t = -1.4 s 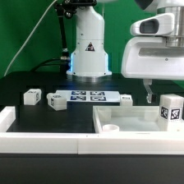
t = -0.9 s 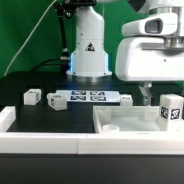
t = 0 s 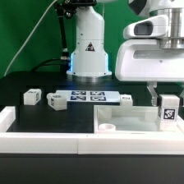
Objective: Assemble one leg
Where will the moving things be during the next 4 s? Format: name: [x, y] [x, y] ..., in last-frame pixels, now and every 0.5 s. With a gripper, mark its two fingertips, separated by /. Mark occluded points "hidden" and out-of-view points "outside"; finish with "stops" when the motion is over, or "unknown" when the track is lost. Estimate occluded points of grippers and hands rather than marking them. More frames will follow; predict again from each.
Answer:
gripper: [161, 105]/[177, 105] [162, 105]/[177, 106] [166, 105]/[176, 106] [164, 104]/[182, 107] [161, 102]/outside [155, 104]/outside [155, 105]/outside [164, 106]/[180, 106] [165, 106]/[181, 107]

